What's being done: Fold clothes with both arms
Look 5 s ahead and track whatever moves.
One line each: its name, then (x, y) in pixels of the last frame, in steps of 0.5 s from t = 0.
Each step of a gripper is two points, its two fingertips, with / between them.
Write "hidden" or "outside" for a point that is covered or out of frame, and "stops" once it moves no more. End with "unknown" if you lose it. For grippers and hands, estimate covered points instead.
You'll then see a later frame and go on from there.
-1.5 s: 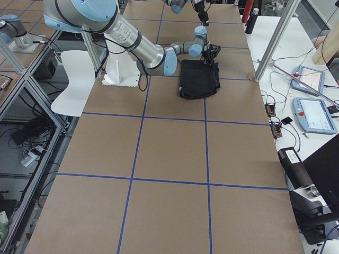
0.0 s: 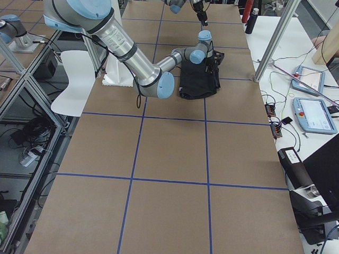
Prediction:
robot's left gripper: (204, 26)/(206, 26) (204, 26)/(206, 27) (204, 27)/(206, 27) (204, 27)/(206, 27) (204, 27)/(206, 27) (204, 26)/(205, 26) (202, 19)/(202, 21) (197, 8)/(195, 12) (193, 1)/(190, 6) (189, 2)/(186, 6) outside/(186, 2)
robot's right gripper: (212, 74)/(212, 74) (207, 75)/(207, 75) (206, 81)/(206, 81) (219, 88)/(219, 88) (229, 88)/(229, 88) (225, 100)/(225, 100) (216, 119)/(216, 119) (202, 144)/(202, 145) (189, 156)/(190, 168) (185, 155)/(186, 172) (187, 149)/(188, 167)

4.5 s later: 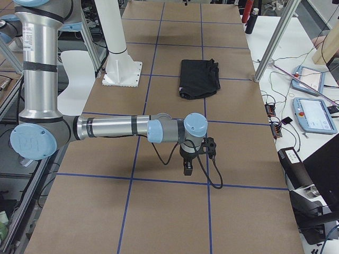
robot's left gripper: (189, 2)/(186, 6) outside/(186, 1) outside outside stops
robot's right gripper: (185, 155)/(186, 172) (187, 149)/(188, 167) (187, 148)/(188, 166) (186, 150)/(186, 167) (185, 151)/(186, 168) (186, 151)/(187, 168) (184, 149)/(186, 166) (180, 149)/(182, 166) (179, 148)/(180, 165) (178, 148)/(180, 165) (177, 152)/(179, 170)

